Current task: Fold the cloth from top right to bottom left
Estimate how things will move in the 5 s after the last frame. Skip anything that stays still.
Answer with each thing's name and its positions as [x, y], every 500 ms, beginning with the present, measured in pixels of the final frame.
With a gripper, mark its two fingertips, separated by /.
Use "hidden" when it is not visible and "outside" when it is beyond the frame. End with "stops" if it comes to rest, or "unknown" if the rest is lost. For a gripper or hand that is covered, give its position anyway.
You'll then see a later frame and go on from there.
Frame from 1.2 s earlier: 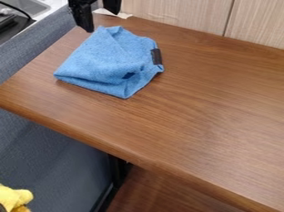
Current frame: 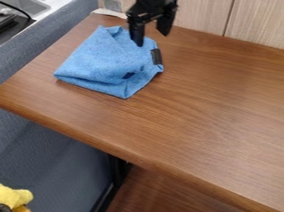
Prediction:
blue cloth: [111, 62] [111, 62] [111, 62] [117, 61] [120, 61] [123, 59] [120, 59] [109, 62] [99, 65] [97, 70] [101, 70]
black robot gripper: [140, 46]/[165, 35] [146, 58]/[170, 51] [149, 66]/[171, 61] [159, 63]/[169, 60] [162, 62]/[169, 59] [155, 44]/[161, 41] [139, 38]/[145, 35] [109, 51]/[116, 48] [79, 64]/[86, 61] [78, 80]/[88, 76] [74, 85]/[94, 77]

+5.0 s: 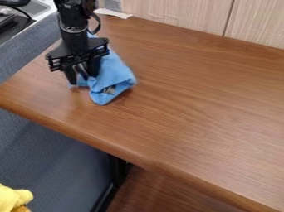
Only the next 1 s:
blue cloth: [101, 70] [110, 67] [111, 66]
black robot gripper: [74, 85]/[94, 77] [72, 78]/[103, 68] [71, 71]/[104, 59]

